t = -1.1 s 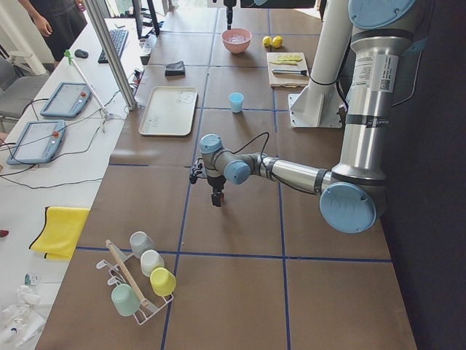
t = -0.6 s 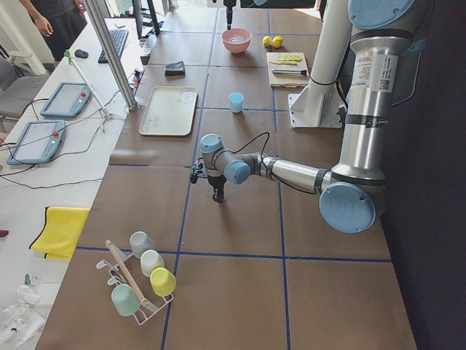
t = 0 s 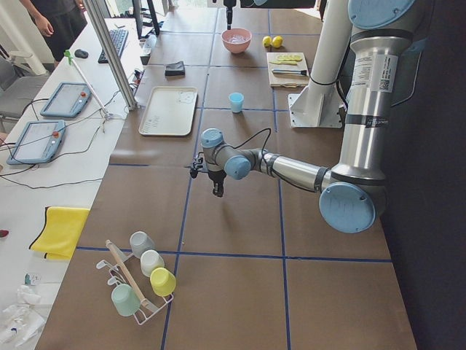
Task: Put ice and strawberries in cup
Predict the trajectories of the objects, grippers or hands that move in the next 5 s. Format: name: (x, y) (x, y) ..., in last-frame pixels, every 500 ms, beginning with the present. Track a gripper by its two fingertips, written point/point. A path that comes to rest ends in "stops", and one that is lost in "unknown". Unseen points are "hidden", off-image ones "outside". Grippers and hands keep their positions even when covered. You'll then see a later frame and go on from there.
small red strawberry: (219, 192) (229, 155) (238, 119) (242, 99) (240, 97) (238, 95) (237, 93) hidden hidden hidden hidden
left gripper: (218, 196)/(219, 192) (228, 159)/(229, 156) (237, 123)/(239, 119) (241, 103)/(243, 99) (239, 100)/(241, 97) (237, 97)/(239, 95) (236, 96)/(237, 93) (237, 97)/(237, 93) (228, 118)/(229, 114) (219, 154)/(221, 150) (213, 206)/(216, 201)
right gripper: (229, 29)/(229, 26) (229, 29)/(229, 26) (229, 29)/(229, 26) (229, 29)/(229, 26) (229, 29)/(229, 26) (229, 29)/(229, 26) (229, 29)/(229, 26) (229, 29)/(229, 26) (224, 20)/(225, 17) (220, 12)/(221, 9) outside

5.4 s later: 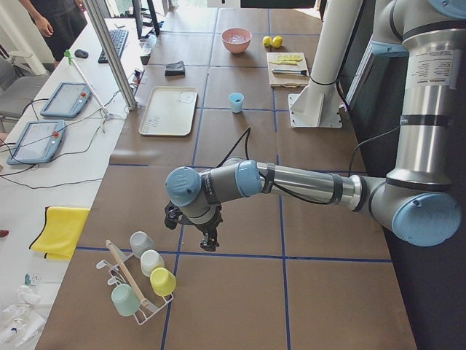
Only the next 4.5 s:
left gripper: (208, 250)/(212, 245) (212, 260)/(215, 254) (215, 269)/(218, 262) (213, 274)/(215, 267) (213, 273)/(215, 265) (214, 269)/(216, 262) stops

